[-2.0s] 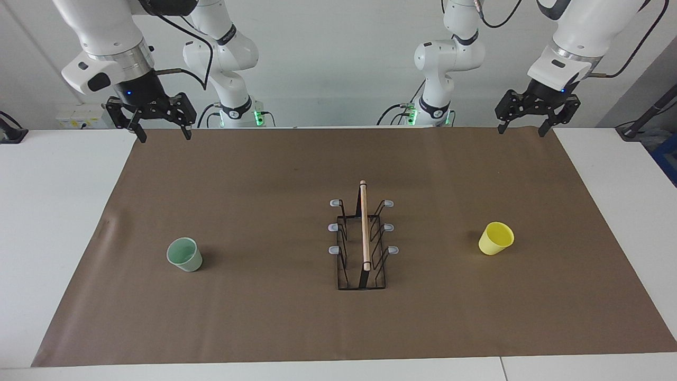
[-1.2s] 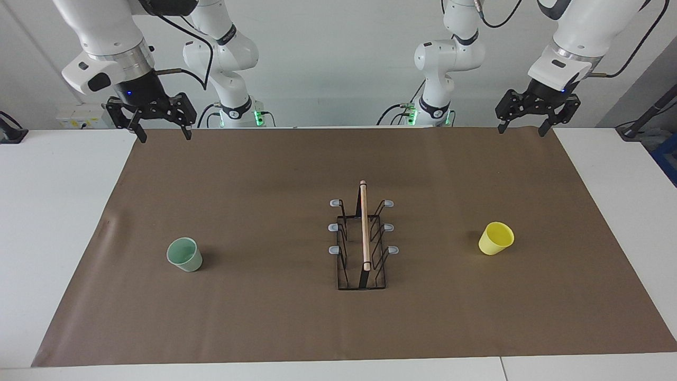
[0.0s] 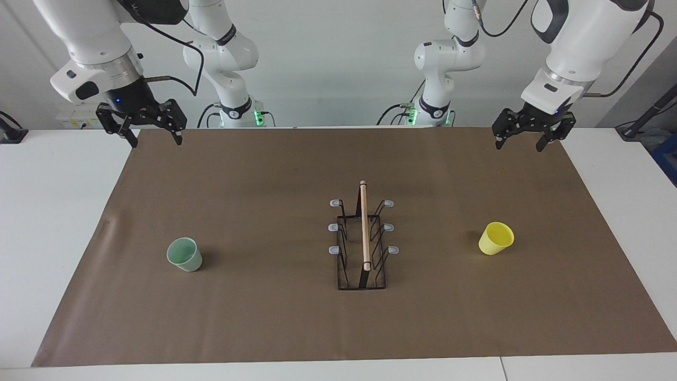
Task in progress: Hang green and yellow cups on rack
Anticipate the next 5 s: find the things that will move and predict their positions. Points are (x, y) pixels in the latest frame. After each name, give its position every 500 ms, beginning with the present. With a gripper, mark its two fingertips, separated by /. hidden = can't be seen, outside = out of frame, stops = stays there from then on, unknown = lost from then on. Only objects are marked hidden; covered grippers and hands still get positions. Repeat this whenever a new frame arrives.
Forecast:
green cup: (185, 254) (185, 254) (185, 254) (185, 254) (185, 254) (185, 254) (185, 254) (185, 254) (184, 254) (178, 253) (170, 253)
robot's left gripper: (499, 162)/(535, 162) (511, 203)/(534, 193) (526, 232)/(530, 209) (556, 245)/(541, 218) (552, 251)/(532, 225) (541, 248)/(518, 224) (527, 242)/(505, 220) (520, 243)/(497, 222) (516, 248)/(491, 227) (513, 251)/(487, 231) (509, 253)/(483, 233)
robot's right gripper: (134, 146)/(176, 142) (130, 160)/(171, 145) (152, 176)/(178, 156) (183, 212)/(192, 188) (198, 239)/(196, 214) (222, 256)/(212, 232) (217, 263)/(206, 241) (203, 266)/(193, 246) (191, 271)/(180, 251) (186, 271)/(178, 257) (178, 271)/(171, 258)

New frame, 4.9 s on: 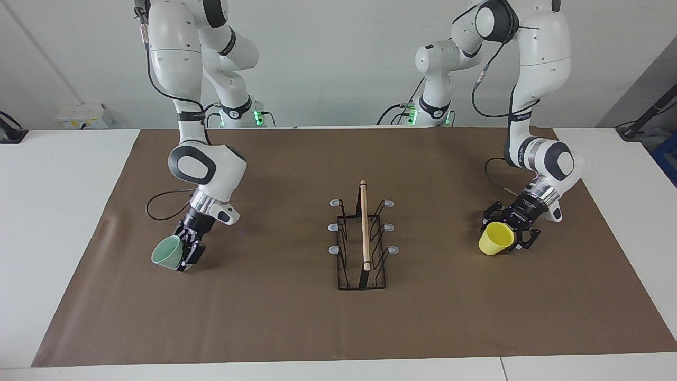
green cup: (170, 253) (169, 251) (176, 250) (183, 250) (178, 254) (185, 247) (199, 238) (218, 229) (233, 218) (238, 202) (241, 198)
yellow cup: (495, 238) (495, 238) (495, 238) (495, 238) (495, 239) (502, 238) (514, 233) (526, 227) (542, 219) (570, 204) (596, 189)
robot's left gripper: (509, 253)/(484, 233) (506, 254)/(481, 234) (505, 255)/(479, 236) (503, 256)/(478, 238) (499, 256)/(480, 243) (508, 258)/(490, 244) (514, 251)/(504, 236) (526, 244)/(527, 230) (544, 234)/(551, 220) (568, 221)/(580, 206) (597, 206)/(607, 188)
robot's right gripper: (180, 271)/(173, 259) (175, 268)/(174, 256) (181, 267)/(183, 255) (191, 268)/(192, 256) (185, 273)/(184, 260) (187, 266)/(188, 250) (201, 256)/(207, 238) (219, 246)/(230, 227) (231, 234)/(244, 215) (237, 220)/(253, 199) (242, 217)/(258, 195)

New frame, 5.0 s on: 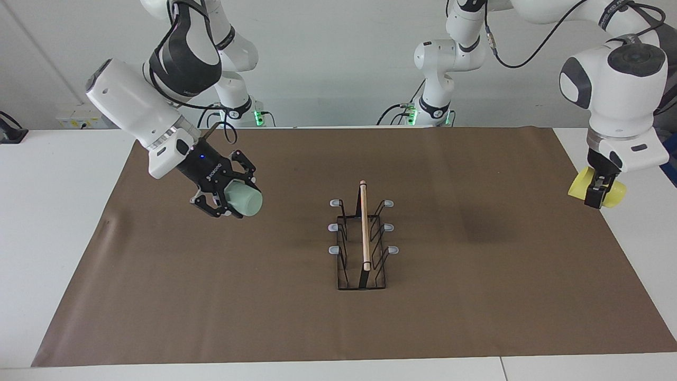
yellow cup: (597, 188) (597, 185) (539, 180) (465, 179) (435, 190) (420, 194) (406, 194) (403, 195) (394, 195) (390, 197) (385, 209)
robot's left gripper: (597, 206)/(608, 187) (603, 200)/(609, 179) (538, 192)/(538, 171) (476, 192)/(478, 174) (441, 206)/(445, 190) (426, 204)/(430, 189) (416, 206)/(421, 191) (410, 207)/(416, 192) (402, 207)/(409, 192) (396, 207)/(404, 193) (391, 208)/(402, 189)
robot's right gripper: (242, 217)/(258, 195) (242, 217)/(258, 195) (242, 217)/(258, 195) (242, 217)/(258, 195) (242, 216)/(258, 195) (242, 217)/(258, 195) (242, 217)/(258, 195) (242, 217)/(258, 195) (245, 216)/(261, 194) (246, 213)/(261, 191) (238, 202)/(252, 178)

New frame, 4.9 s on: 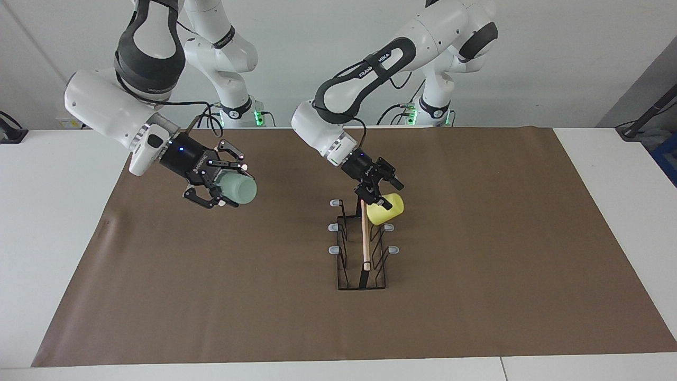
green cup: (236, 187) (242, 174) (270, 179) (304, 182) (318, 192) (335, 194) (339, 194) (341, 197) (338, 201) (337, 208) (335, 212)
robot's left gripper: (392, 208)/(402, 189) (398, 210)/(408, 190) (439, 234)/(447, 207) (484, 230)/(494, 202) (500, 238)/(517, 213) (512, 224)/(539, 213) (512, 162)/(549, 160) (508, 130)/(544, 129) (503, 139)/(538, 138) stops
robot's right gripper: (238, 204)/(253, 180) (246, 191)/(259, 167) (262, 194)/(275, 170) (313, 197)/(327, 175) (326, 210)/(340, 191) (336, 208)/(350, 190) (341, 208)/(356, 189) (342, 212)/(357, 194) (340, 215)/(354, 198) (339, 220)/(352, 203) (332, 224)/(349, 204)

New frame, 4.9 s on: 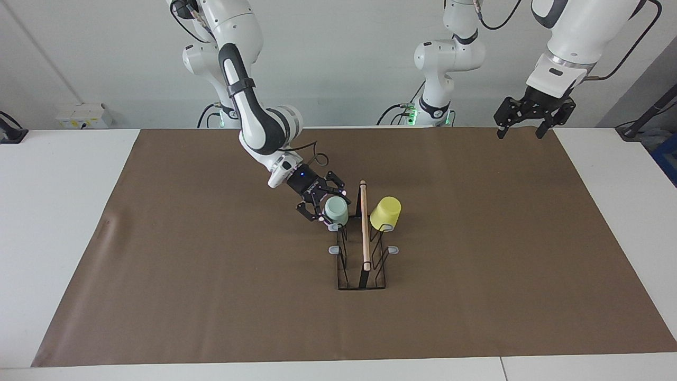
robot's right gripper: (334, 223)/(349, 205) (323, 226)/(344, 205) (319, 221)/(338, 201) (302, 227)/(319, 209) (260, 242)/(268, 225) (215, 239)/(215, 221) (173, 217)/(170, 199) (170, 189)/(173, 164) (183, 179)/(203, 152) (201, 152)/(230, 131) (180, 152)/(212, 132)

